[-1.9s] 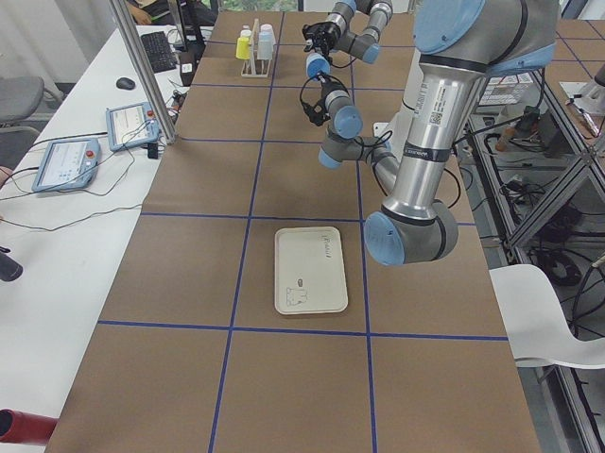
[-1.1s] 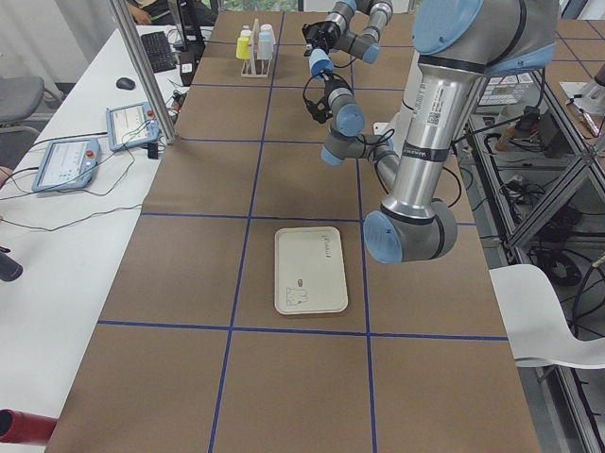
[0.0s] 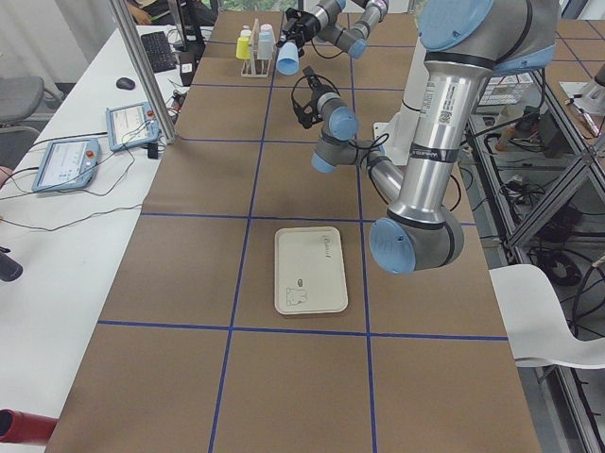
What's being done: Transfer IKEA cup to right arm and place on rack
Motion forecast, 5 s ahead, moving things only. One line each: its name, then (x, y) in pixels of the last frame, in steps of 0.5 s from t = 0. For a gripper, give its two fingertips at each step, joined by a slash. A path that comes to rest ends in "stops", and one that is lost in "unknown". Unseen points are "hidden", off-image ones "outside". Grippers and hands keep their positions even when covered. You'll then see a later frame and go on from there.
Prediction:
light blue cup: (287, 59) (255, 42) (233, 27) (234, 16) (238, 16) (242, 17) (245, 18) (244, 23) (244, 28) stops
robot's left gripper: (318, 94)/(307, 72) (303, 120)/(296, 96) (288, 140)/(283, 115) (281, 154)/(277, 129) (280, 155)/(276, 131) (280, 155)/(276, 130) (280, 155)/(276, 130) (279, 158)/(276, 133) (268, 185)/(268, 161) (251, 238)/(258, 215) (242, 309)/(254, 280)
robot's right gripper: (278, 47)/(282, 60) (245, 33)/(248, 39) (226, 18)/(230, 17) (231, 10)/(234, 7) (236, 11)/(239, 7) (237, 13)/(240, 8) (239, 15)/(242, 11) (240, 18)/(243, 13) (241, 21)/(244, 15) (244, 12)/(248, 9) (260, 1)/outside

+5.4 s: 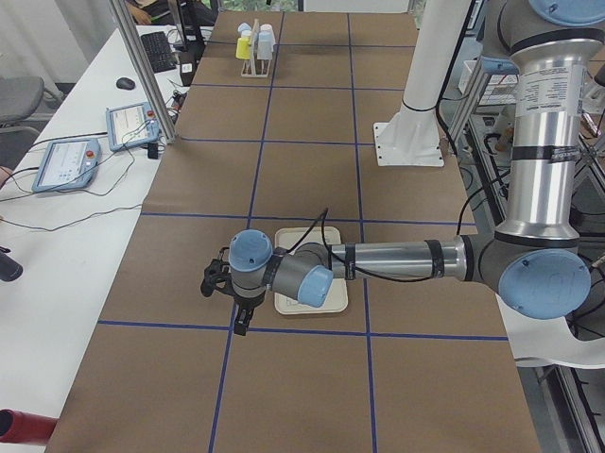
robot's left gripper: (244, 327)/(255, 296) (242, 324)/(251, 292) (246, 317)/(253, 284) (247, 301)/(255, 269) (253, 293)/(260, 260) (259, 304)/(265, 271) (279, 294)/(285, 262) (290, 294)/(294, 261) (298, 299)/(301, 267) (297, 296)/(301, 264) (287, 287)/(292, 256)
robot's right gripper: (271, 6)/(272, 3) (281, 10)/(279, 4) (293, 10)/(290, 3) (293, 10)/(291, 3) (296, 9)/(292, 3) (296, 10)/(292, 3) (296, 9)/(293, 2) (298, 9)/(296, 2) stops

